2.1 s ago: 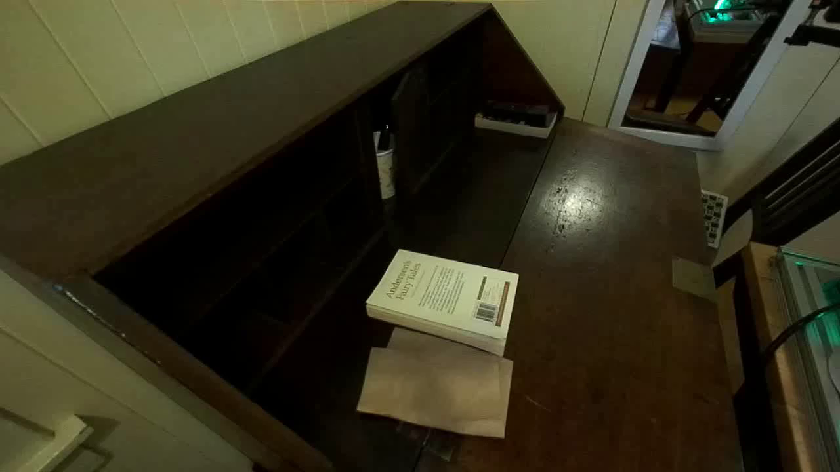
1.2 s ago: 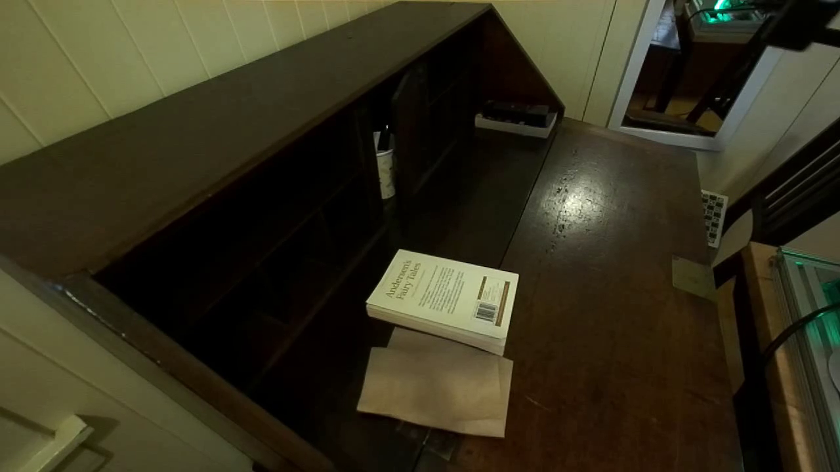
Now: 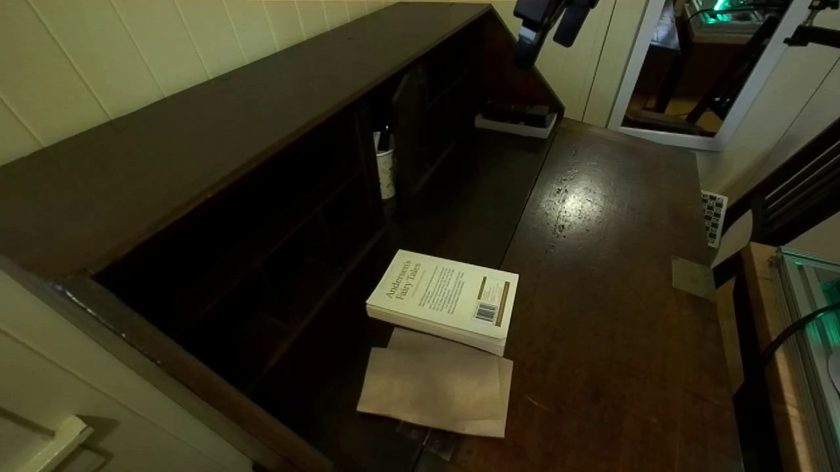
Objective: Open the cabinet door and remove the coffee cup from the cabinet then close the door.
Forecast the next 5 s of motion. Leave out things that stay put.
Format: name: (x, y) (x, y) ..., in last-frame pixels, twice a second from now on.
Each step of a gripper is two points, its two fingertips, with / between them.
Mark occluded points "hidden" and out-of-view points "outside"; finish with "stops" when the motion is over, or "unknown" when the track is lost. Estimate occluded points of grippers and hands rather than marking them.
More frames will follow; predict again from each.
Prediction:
dark wooden cabinet door: (409, 132) (409, 132) (409, 132) (409, 132) (409, 132) (409, 132) (410, 132) (414, 133) (427, 133) stops
gripper: (560, 41)/(521, 62) (558, 44)/(519, 65) (513, 59)/(477, 83) (473, 66)/(438, 95) (447, 70)/(408, 98) (431, 72)/(391, 100) (434, 72)/(394, 100) (440, 74)/(400, 103) (479, 61)/(440, 95) (502, 55)/(464, 90) (487, 41)/(446, 71)

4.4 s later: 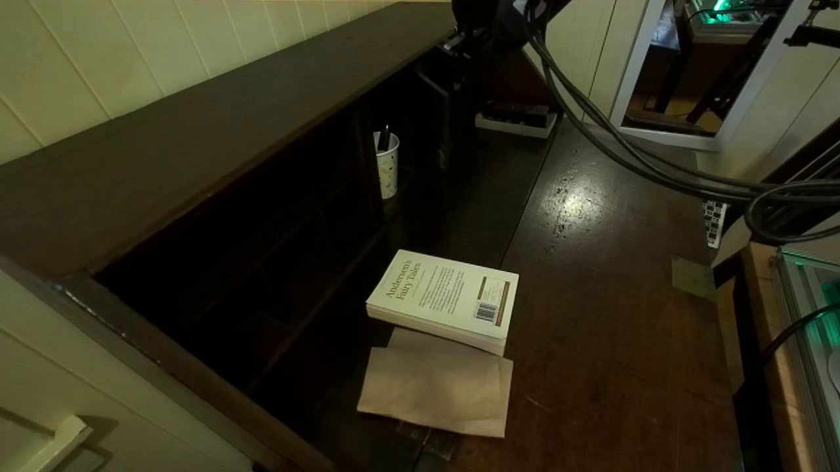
dark wooden cabinet door: (433, 132) (433, 132) (433, 132) (434, 132) (437, 132) (443, 130) (450, 128) stops
gripper: (499, 53)/(460, 89) (493, 47)/(454, 79) (474, 48)/(434, 76) (468, 77)/(431, 103) (480, 84)/(444, 110) (487, 69)/(453, 96) (507, 62)/(475, 93) (525, 41)/(492, 74) (520, 22)/(483, 51) (508, 30)/(462, 52) (500, 71)/(451, 85)

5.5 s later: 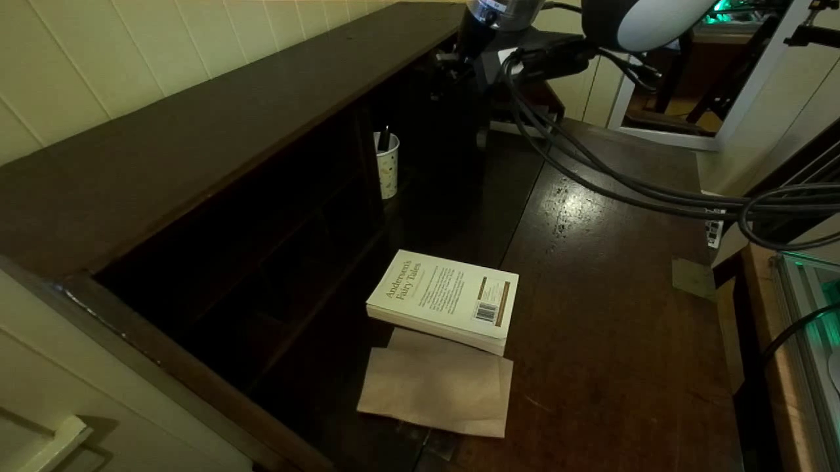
gripper: (484, 93)/(436, 102) (471, 111)/(425, 116) (454, 123)/(410, 125) (449, 130)/(406, 131) (450, 130)/(407, 131) (444, 133)/(401, 129) (433, 139)/(390, 133) (419, 141)/(378, 133) (416, 146)/(375, 136) (407, 155)/(378, 148) (394, 157)/(388, 156)

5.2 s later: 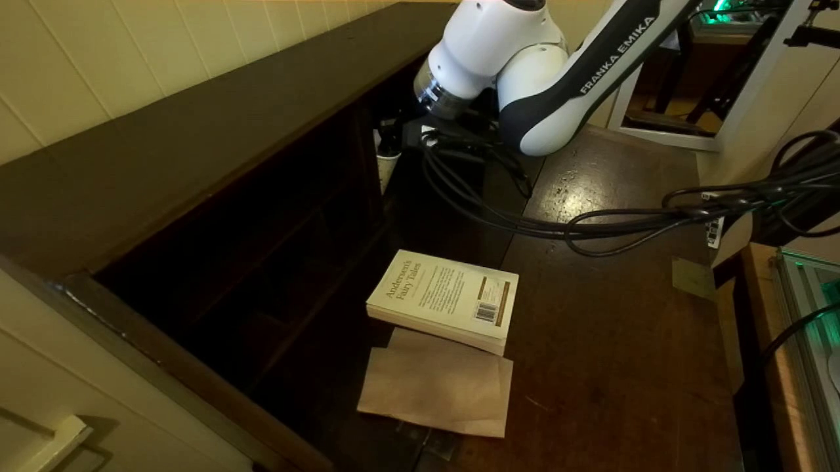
speckled paper coffee cup: (378, 163) (382, 163) (396, 168) (420, 182) (448, 196) (474, 207) (491, 214) (500, 210) (504, 213) (508, 215) (511, 216)
gripper: (393, 156)/(392, 156) (395, 158)/(394, 157) (411, 158)/(410, 157) (437, 173)/(435, 173) (464, 186)/(463, 186) (490, 197)/(489, 197) (506, 203)/(505, 204) (517, 197)/(513, 197) (536, 189)/(507, 190) (547, 177)/(501, 178) (548, 162)/(501, 161)

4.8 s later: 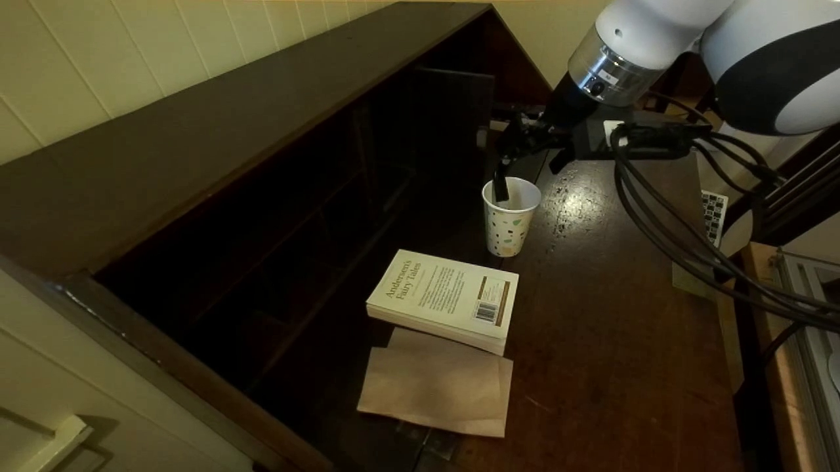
gripper: (547, 170)/(500, 170) (554, 139)/(507, 133) (577, 91)/(532, 77) (578, 65)/(539, 48) (552, 82)/(515, 67) (555, 62)/(519, 52) (547, 64)/(511, 56) (524, 75)/(491, 70) (515, 73)/(485, 71) (496, 73)/(466, 72) (475, 79)/(446, 77)

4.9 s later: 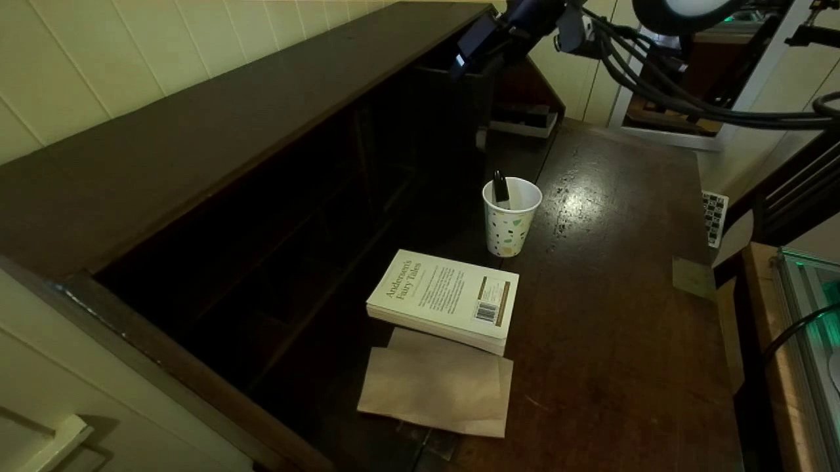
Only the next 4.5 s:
dark wooden cabinet door: (454, 125) (441, 129) (427, 133) (414, 133) (406, 131) stops
gripper: (481, 77)/(452, 75) (455, 86)/(426, 83) (427, 91)/(396, 88) (415, 93)/(384, 89) (408, 94)/(378, 86) (396, 95)/(365, 84) (388, 81)/(354, 63) (418, 78)/(381, 61) (442, 75)/(402, 64) (466, 80)/(431, 81)

